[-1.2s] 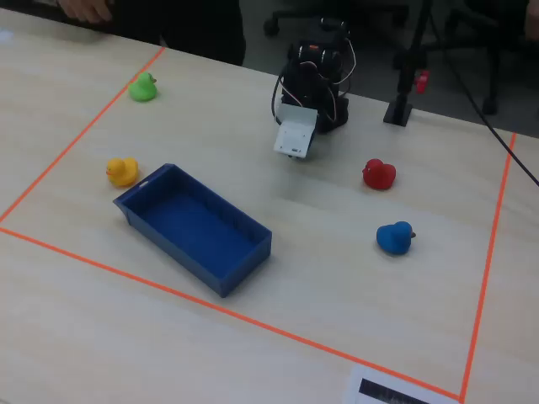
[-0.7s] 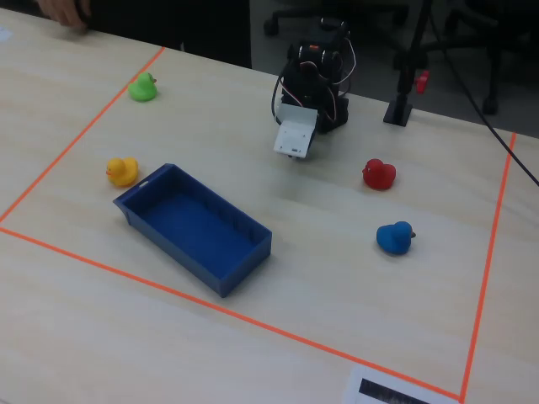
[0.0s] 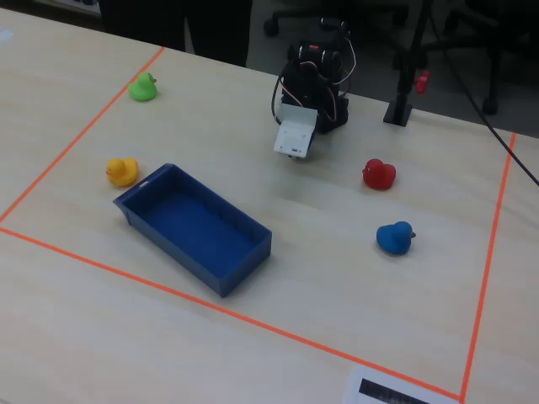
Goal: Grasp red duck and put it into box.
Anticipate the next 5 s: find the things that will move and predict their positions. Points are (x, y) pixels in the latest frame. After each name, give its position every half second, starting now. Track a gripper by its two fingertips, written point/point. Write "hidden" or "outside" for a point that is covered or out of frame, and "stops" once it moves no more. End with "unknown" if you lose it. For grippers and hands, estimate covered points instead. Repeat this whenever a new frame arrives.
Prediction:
red rubber duck: (379, 174) (379, 174) (379, 174) (379, 174) (379, 174) (378, 174) (377, 175) (373, 178) (345, 179) (256, 176) (201, 209)
gripper: (294, 160)/(294, 160) (294, 160)/(294, 160) (294, 160)/(294, 160) (295, 162)/(295, 162) (353, 150)/(364, 149) (379, 149)/(396, 146) (359, 173)/(379, 171) (359, 181)/(377, 178) (349, 176)/(354, 175) (250, 171)/(255, 172) (179, 216)/(183, 218)

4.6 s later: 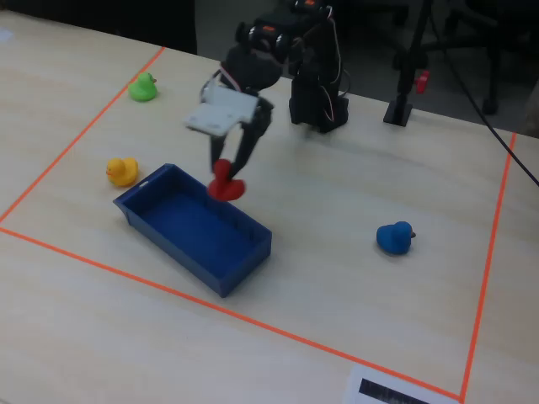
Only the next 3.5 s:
red rubber duck: (225, 182) (195, 216) (201, 223) (206, 223) stops
gripper: (220, 177)/(225, 179) (177, 215)/(181, 218) (191, 218)/(195, 220) (180, 210)/(198, 222) (241, 135)/(241, 135) (292, 159)/(292, 159) stops

